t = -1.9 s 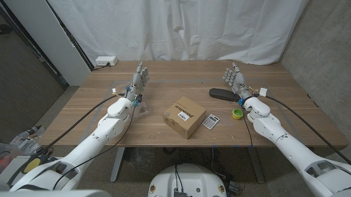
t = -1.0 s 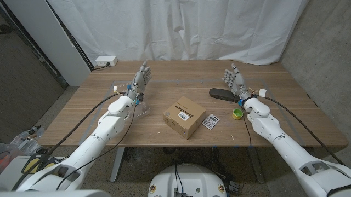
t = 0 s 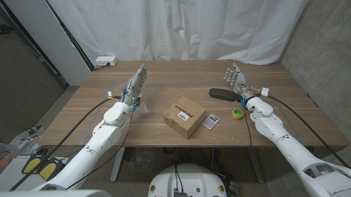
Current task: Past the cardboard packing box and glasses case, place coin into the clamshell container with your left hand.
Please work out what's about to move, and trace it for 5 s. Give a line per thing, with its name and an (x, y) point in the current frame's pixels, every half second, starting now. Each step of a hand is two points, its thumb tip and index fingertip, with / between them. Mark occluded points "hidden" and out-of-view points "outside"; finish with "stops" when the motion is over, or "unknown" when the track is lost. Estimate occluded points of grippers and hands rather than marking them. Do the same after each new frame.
left robot hand: (144, 64)/(145, 67) (140, 66)/(141, 68) (139, 70)/(140, 68) (141, 73)/(140, 70) (143, 77)/(139, 72) (145, 78)/(140, 72) (146, 80)/(141, 72) (148, 82)/(143, 72) (147, 85)/(141, 74) (151, 85)/(147, 73) (152, 88)/(148, 75)

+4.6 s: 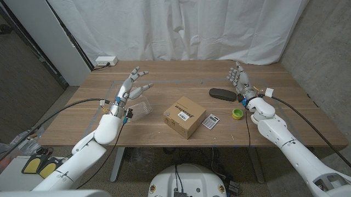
left robot hand: (152, 84)/(148, 72) (152, 89)/(148, 76) (152, 93)/(148, 80) (149, 99)/(145, 84) (145, 103)/(143, 89) (146, 106)/(147, 91) (147, 109)/(150, 94) (148, 112)/(153, 97) (152, 114)/(157, 101) (155, 116)/(161, 104) (158, 117)/(164, 107)
right robot hand: (237, 62)/(231, 68) (237, 60)/(231, 67) (238, 59)/(231, 65) (239, 56)/(233, 62) (240, 52)/(235, 59) (243, 49)/(237, 57) (247, 47)/(240, 54) (249, 45)/(243, 53) (251, 45)/(244, 54) (253, 46)/(245, 56) (255, 47)/(247, 56)

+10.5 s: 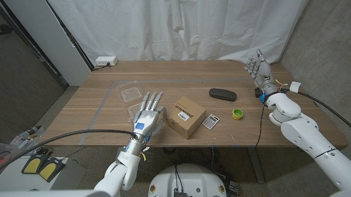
small silver coin: (168, 114) (168, 114) (168, 114) (167, 114) (167, 115) (167, 115) (167, 115) (166, 114) (163, 112) (156, 104) hidden
left robot hand: (163, 120)/(166, 113) (165, 120)/(166, 113) (166, 120)/(167, 113) (165, 121)/(166, 113) (166, 119)/(166, 114) (166, 117)/(167, 114) (166, 116)/(167, 114) (165, 115)/(167, 113) (163, 113)/(164, 111) (155, 105)/(157, 103) (147, 102)/(148, 99)

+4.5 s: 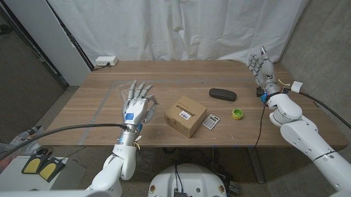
left robot hand: (155, 105)/(157, 103) (147, 102)/(148, 99) (139, 98)/(140, 96) (132, 95)/(132, 93) (126, 96)/(127, 93) (123, 95)/(123, 92) (126, 96)/(126, 93) (128, 97)/(128, 93) (132, 99)/(131, 95) (136, 103)/(135, 98) (137, 104)/(136, 99)
right robot hand: (262, 47)/(252, 55) (263, 47)/(252, 55) (263, 47)/(253, 55) (264, 48)/(253, 56) (265, 50)/(254, 58) (269, 52)/(257, 60) (270, 53)/(258, 61) stops

